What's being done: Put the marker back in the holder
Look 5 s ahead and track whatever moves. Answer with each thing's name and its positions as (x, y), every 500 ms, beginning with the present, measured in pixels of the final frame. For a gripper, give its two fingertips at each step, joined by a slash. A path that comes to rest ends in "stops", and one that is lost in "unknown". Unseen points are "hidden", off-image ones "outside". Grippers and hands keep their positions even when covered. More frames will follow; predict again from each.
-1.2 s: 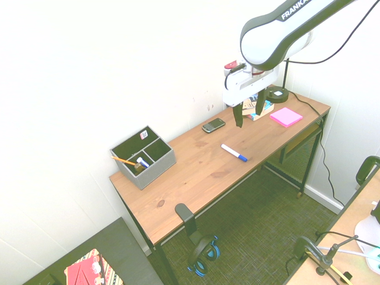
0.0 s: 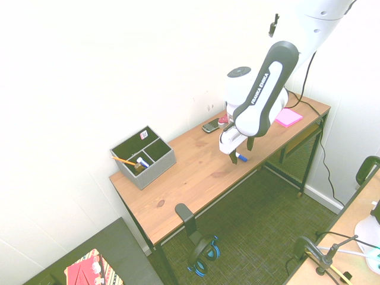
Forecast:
white marker with blue cap: (234, 153) (233, 153) (233, 153) (224, 152) (198, 141) (160, 129) (144, 135) (142, 143) (140, 150) (139, 153) (139, 153)
robot gripper: (235, 164)/(250, 151) (234, 163)/(245, 153) (233, 162)/(239, 156) (225, 159)/(230, 155) (200, 146)/(204, 144) (161, 133)/(166, 133) (146, 136)/(153, 138) (145, 135)/(154, 138) (145, 135)/(156, 139) (154, 123)/(172, 127) (164, 110)/(187, 115)

